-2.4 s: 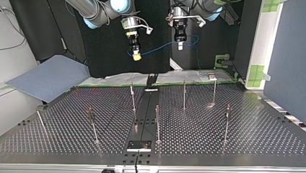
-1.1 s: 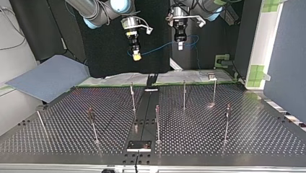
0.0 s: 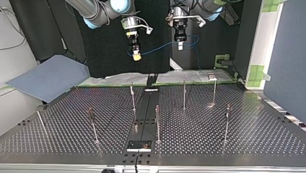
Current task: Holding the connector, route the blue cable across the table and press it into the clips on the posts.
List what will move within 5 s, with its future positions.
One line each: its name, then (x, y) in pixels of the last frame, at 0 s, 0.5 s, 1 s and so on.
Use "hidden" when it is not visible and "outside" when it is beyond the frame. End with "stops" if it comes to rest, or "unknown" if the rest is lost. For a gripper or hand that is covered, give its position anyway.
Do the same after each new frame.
blue cable with connector: (175, 43) (175, 43) (175, 43) (175, 43) (175, 42) (175, 42) (177, 40) (176, 39) (182, 45) (190, 53) (197, 61)
robot's left gripper: (180, 49) (180, 49) (180, 49) (180, 49) (180, 49) (180, 49) (187, 46) (184, 47) (192, 53) (203, 61) (211, 68)
robot's right gripper: (138, 57) (138, 57) (138, 57) (138, 57) (138, 56) (138, 53) (138, 53) (139, 53) (145, 62) (155, 71) (160, 77)

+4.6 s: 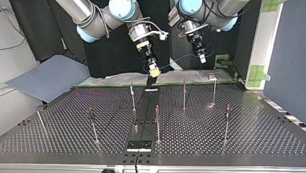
blue cable with connector: (192, 55) (198, 63) (204, 71) (211, 78) (217, 85) (222, 92) (224, 100) (226, 105) (224, 105) stops
robot's left gripper: (204, 62) (212, 69) (219, 76) (231, 85) (240, 96) (249, 104) (252, 114) (255, 119) (253, 126) (251, 129) (252, 128)
robot's right gripper: (156, 73) (161, 78) (165, 84) (173, 88) (180, 94) (183, 99) (187, 104) (189, 117) (187, 125) (182, 121) (183, 123)

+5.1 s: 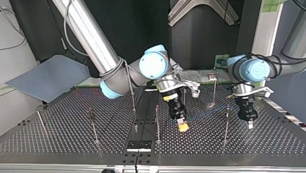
blue cable with connector: (224, 107) (223, 114) (222, 114) (221, 113) (220, 111) stops
robot's left gripper: (252, 128) (250, 130) (253, 127) (258, 118) (253, 108) (243, 106) (238, 100) (233, 98) (218, 101) (212, 111) (208, 117)
robot's right gripper: (184, 124) (179, 131) (174, 132) (180, 126) (177, 120) (175, 118) (174, 119) (173, 120) stops

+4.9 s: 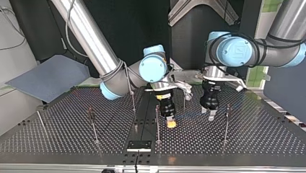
blue cable with connector: (219, 110) (219, 110) (217, 103) (214, 94) (211, 85) (212, 82) (215, 81) (215, 83) (214, 85) (214, 89) (213, 92)
robot's left gripper: (208, 116) (209, 117) (210, 112) (206, 99) (204, 86) (202, 85) (199, 82) (198, 86) (198, 89) (200, 97) (202, 105)
robot's right gripper: (171, 121) (172, 121) (172, 120) (170, 110) (168, 101) (170, 87) (167, 83) (164, 84) (160, 86) (156, 91) (153, 94)

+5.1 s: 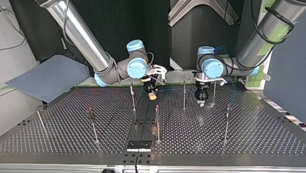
blue cable with connector: (213, 93) (214, 90) (213, 87) (209, 86) (205, 84) (204, 87) (204, 91) (204, 95) (204, 96) (204, 95) (203, 92)
robot's left gripper: (201, 104) (201, 97) (198, 83) (188, 80) (174, 82) (172, 89) (173, 93) (170, 96) (171, 96) (172, 97) (173, 98)
robot's right gripper: (153, 94) (152, 94) (152, 93) (150, 94) (146, 98) (147, 98) (147, 98) (147, 98) (147, 98) (146, 99) (142, 106)

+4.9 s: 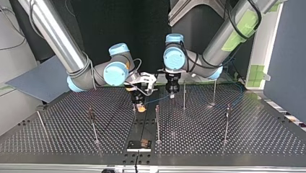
blue cable with connector: (203, 93) (201, 91) (197, 97) (195, 99) (196, 95) (196, 93) (196, 89) (196, 88) (196, 91) (196, 96) (196, 101)
robot's left gripper: (172, 97) (175, 102) (177, 111) (176, 106) (169, 92) (168, 96) (172, 96) (166, 101) (170, 107) (172, 112) (173, 121)
robot's right gripper: (143, 105) (137, 111) (130, 116) (124, 114) (126, 107) (128, 108) (129, 110) (130, 109) (132, 108) (132, 108) (127, 110)

